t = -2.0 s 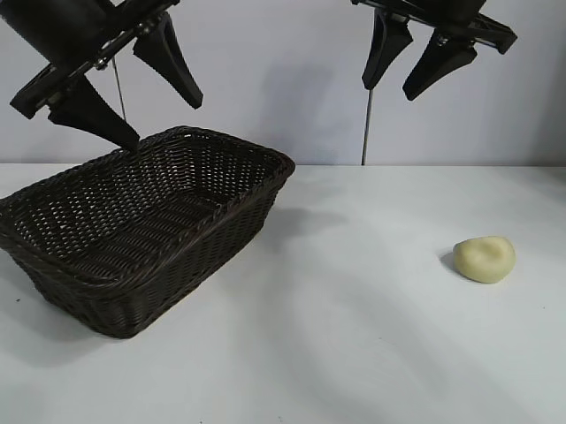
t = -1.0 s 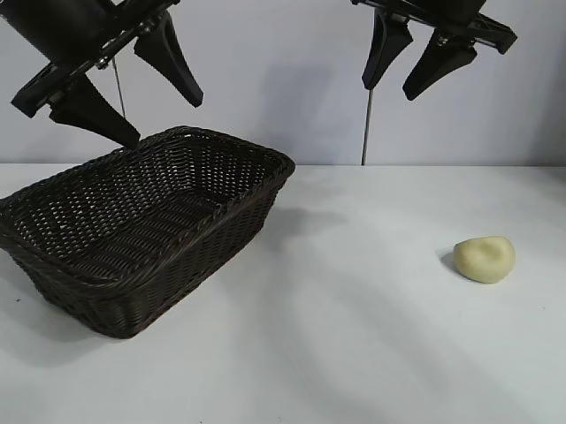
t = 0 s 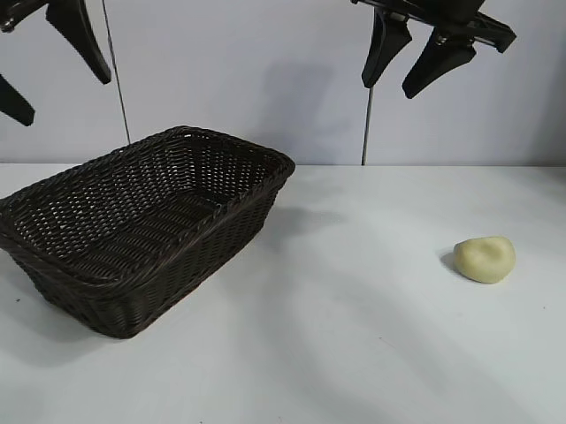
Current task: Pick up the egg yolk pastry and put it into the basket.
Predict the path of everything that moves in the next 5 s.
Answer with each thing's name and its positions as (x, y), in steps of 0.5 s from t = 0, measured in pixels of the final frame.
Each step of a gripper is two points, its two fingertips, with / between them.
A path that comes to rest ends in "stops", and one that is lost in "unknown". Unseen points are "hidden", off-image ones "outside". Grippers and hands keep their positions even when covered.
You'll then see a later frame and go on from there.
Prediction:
dark brown wicker basket: (144, 226) (144, 226) (144, 226) (144, 226) (144, 226) (153, 224) (164, 230) (181, 187) (186, 157) (199, 172) (213, 201)
robot's left gripper: (59, 130)/(111, 104) outside/(51, 162) outside/(39, 222) (10, 292)/(63, 254) (28, 303)/(73, 269) (40, 299)/(59, 285) (44, 295)/(55, 288) (57, 216)/(67, 211) (65, 166)/(75, 162) (82, 175)/(92, 172) (118, 201)/(126, 198)

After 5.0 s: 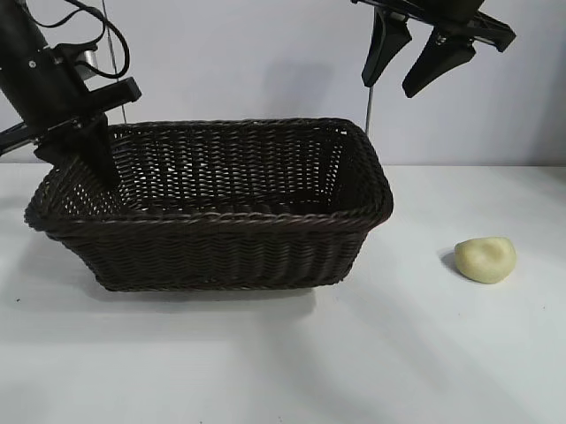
dark brown wicker basket: (214, 204) (248, 244) stops
robot's left gripper: (119, 204)/(127, 202) (154, 236)/(161, 233) (157, 240)/(165, 237) (145, 237)/(183, 224) (121, 180)/(163, 168) (94, 117)/(139, 101) (125, 108)/(167, 82) (139, 150)/(182, 127) stops
robot's right gripper: (364, 96)/(392, 104) (364, 96)/(392, 104) (364, 95)/(392, 103) (364, 95)/(392, 103) (364, 95)/(392, 103) (364, 95)/(392, 103) (364, 95)/(392, 103) (364, 95)/(392, 103) (367, 100)/(395, 108) (454, 110)/(484, 119) (492, 146)/(525, 151)

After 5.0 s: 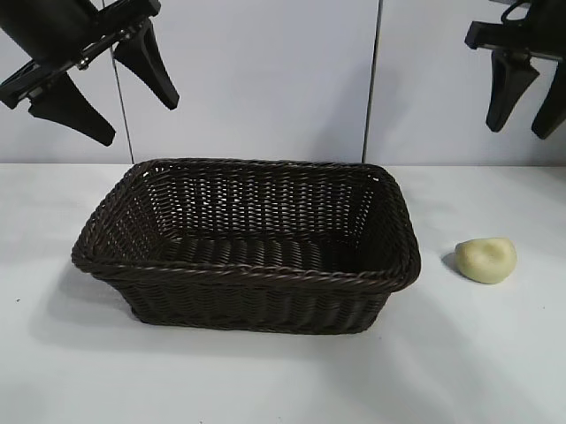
pale yellow egg yolk pastry: (485, 259) (484, 259) (483, 259) (485, 256) (483, 223) (477, 133) (427, 131) (355, 161) (288, 193) (289, 233) (291, 262)
robot's right gripper: (491, 139)/(524, 145) (484, 222)/(530, 229) (474, 255)/(518, 262) (478, 266)/(497, 270) (477, 235)/(489, 238) (472, 137)/(484, 141) (410, 137)/(421, 141) (313, 151)/(325, 154) (277, 204)/(290, 206) (264, 210)/(301, 216) (324, 159)/(360, 170)

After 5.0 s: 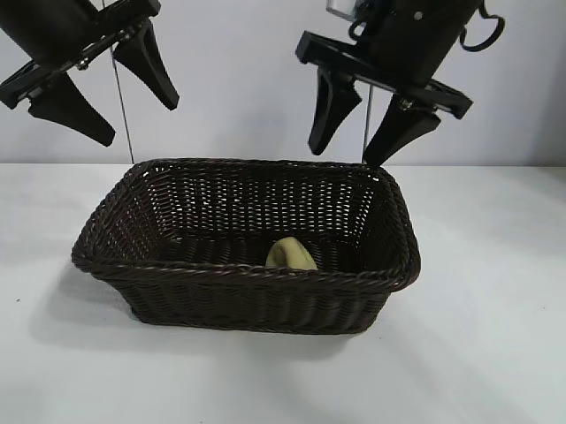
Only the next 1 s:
robot's right gripper: (317, 165)/(354, 176) (374, 109)/(409, 122) (383, 115)/(419, 126)

